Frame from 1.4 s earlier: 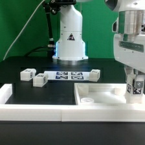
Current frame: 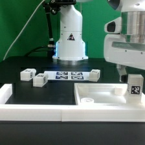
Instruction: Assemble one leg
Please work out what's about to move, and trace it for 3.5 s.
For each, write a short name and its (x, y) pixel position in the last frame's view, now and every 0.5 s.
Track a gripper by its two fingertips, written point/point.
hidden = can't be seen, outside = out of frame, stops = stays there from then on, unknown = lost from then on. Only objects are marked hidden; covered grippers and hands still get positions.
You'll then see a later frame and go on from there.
gripper: (126, 82)/outside (122, 84)/outside (122, 84)/outside (129, 84)/(142, 85) (129, 84)/(140, 86) (131, 84)/(136, 86) (134, 83)/(134, 86) (132, 83)/(132, 86)

